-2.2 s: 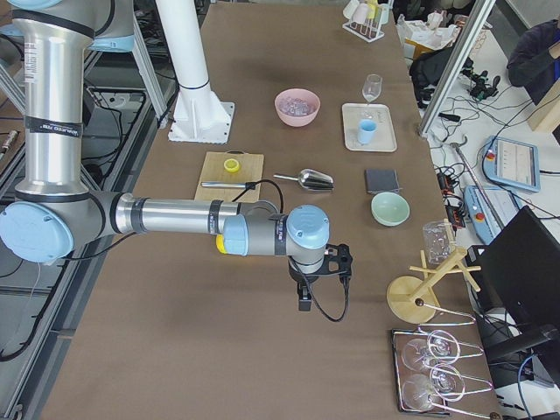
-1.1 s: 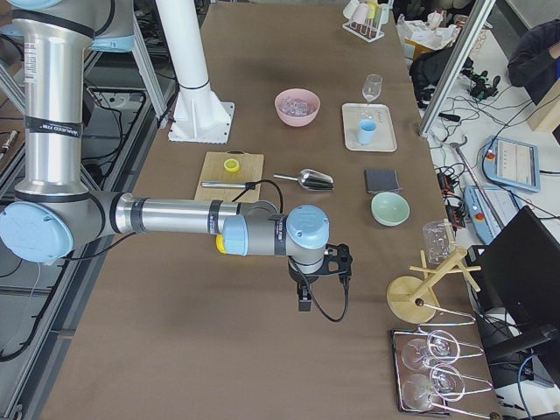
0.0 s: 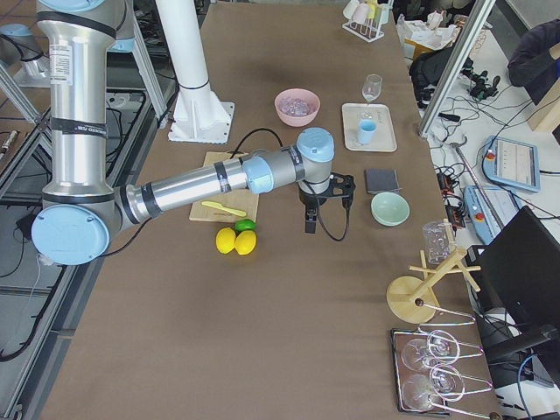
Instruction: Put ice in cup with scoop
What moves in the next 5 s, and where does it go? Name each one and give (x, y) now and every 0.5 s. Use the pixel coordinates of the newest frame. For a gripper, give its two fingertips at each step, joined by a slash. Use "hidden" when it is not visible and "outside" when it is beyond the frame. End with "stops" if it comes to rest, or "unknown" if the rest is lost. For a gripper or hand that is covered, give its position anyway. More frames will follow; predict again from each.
robot's left gripper: outside (325, 4)/(318, 8) (326, 24)/(314, 26) (323, 48)/(306, 49) (318, 63)/(300, 64) (313, 77)/(296, 77) (313, 82)/(296, 81) (315, 89)/(297, 88) (311, 91)/(293, 90) (306, 96)/(288, 95) (308, 97)/(290, 96)
robot's right gripper: (313, 207)/(311, 232) (307, 176)/(305, 198) (299, 164)/(296, 183) (287, 166)/(284, 183) (288, 171)/(285, 186) (283, 172)/(282, 187) (282, 173)/(281, 187) (282, 175)/(282, 186) stops

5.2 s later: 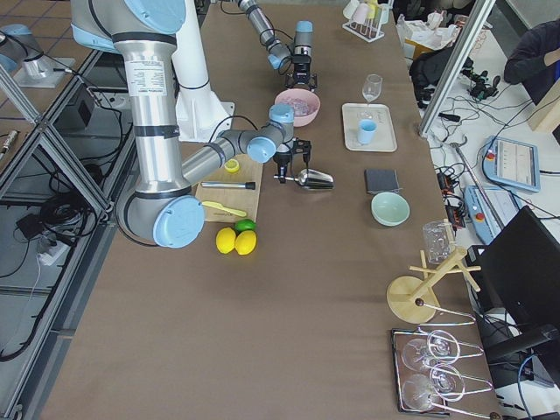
metal scoop: (311, 180) (312, 173) (314, 165) (322, 166) (330, 164) (337, 162) (337, 151) (337, 140) (334, 129) (321, 120) (302, 113)
robot's right gripper: (283, 178)/(283, 182) (280, 172)/(280, 175) (285, 170)/(286, 174) (293, 170)/(294, 173) (304, 175)/(306, 179) (311, 172)/(313, 175) (313, 168)/(317, 171) (319, 160)/(323, 162) (319, 140)/(323, 142) (308, 134)/(312, 136) (287, 127)/(291, 129)

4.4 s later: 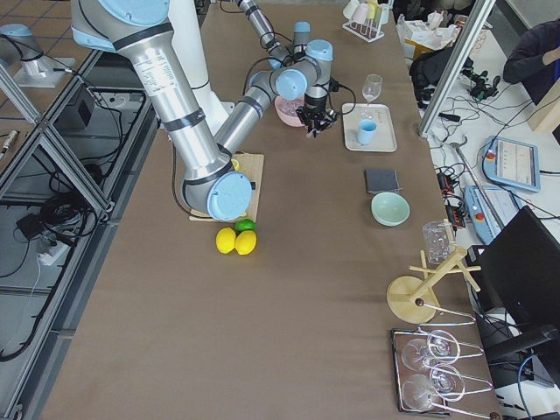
metal scoop: (324, 121) (305, 114) (294, 110) (288, 106) (283, 104) (281, 103) (283, 104) (284, 104) (286, 104) stops
robot's right gripper: (310, 134)/(315, 136) (289, 129)/(294, 131) (280, 114)/(285, 117) (276, 110)/(281, 112) (268, 106)/(273, 107) (268, 102)/(273, 103) (270, 101)/(275, 103) (272, 101)/(277, 103) (274, 104)/(279, 106) stops

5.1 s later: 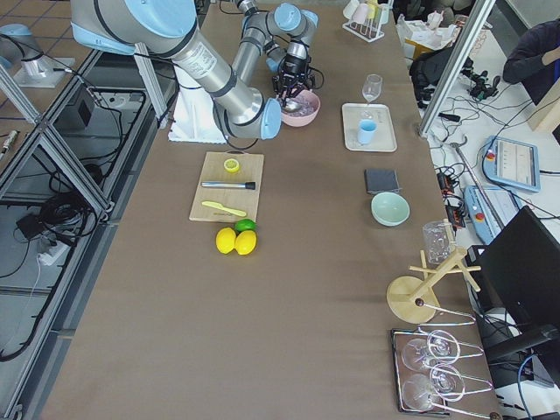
robot's right gripper: (278, 106)/(282, 107) (281, 106)/(285, 107) (282, 106)/(286, 108) (284, 106)/(288, 107) (284, 109)/(289, 110) (285, 111)/(289, 112) stops

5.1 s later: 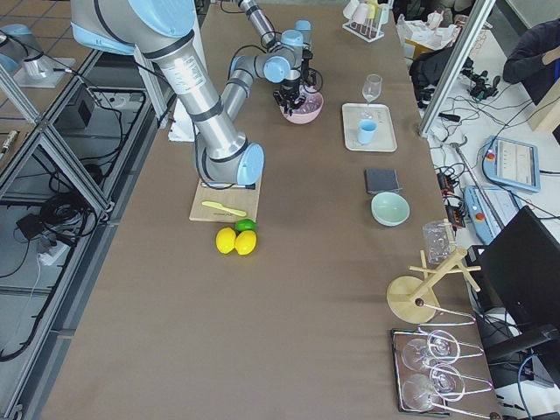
metal scoop: (297, 100) (298, 95) (298, 91) (299, 88) (301, 89) (304, 90) (314, 97) (325, 105) (335, 111) (342, 116) (349, 121)
robot's left gripper: (308, 95)/(290, 94) (308, 95)/(291, 94) (309, 94)/(291, 93) (309, 92)/(292, 91) (312, 90)/(294, 89) (316, 85)/(299, 83) (320, 78)/(303, 77) (318, 64)/(302, 64) (320, 52)/(306, 54) (319, 41)/(308, 45) (316, 24)/(309, 30)
robot's right gripper: (285, 114)/(290, 115) (284, 108)/(289, 109) (285, 104)/(290, 104) (285, 102)/(290, 104) (284, 103)/(288, 105) (288, 105)/(291, 107) (297, 112)/(301, 114) (305, 117)/(309, 120) (312, 122)/(315, 126) (322, 126)/(325, 129) (329, 124)/(332, 128)

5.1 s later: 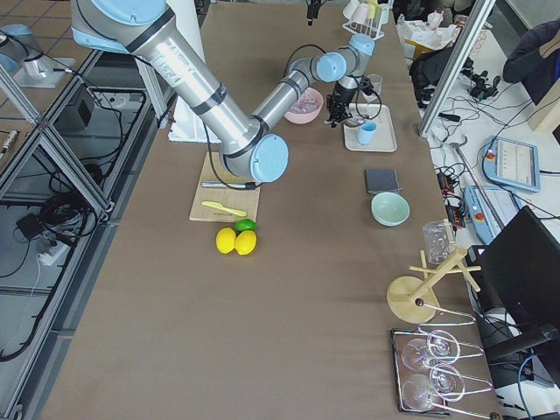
robot's left gripper: (314, 20)/(309, 26) (308, 5)/(306, 12) (308, 1)/(308, 8) outside/(311, 5) stops
robot's right gripper: (329, 124)/(332, 127) (328, 123)/(331, 126) (326, 121)/(329, 124) (326, 118)/(329, 122) (326, 118)/(328, 121) (325, 118)/(328, 122) (326, 114)/(328, 118) (325, 112)/(328, 115) (324, 112)/(326, 115) (329, 112)/(332, 115) (331, 111)/(333, 114)

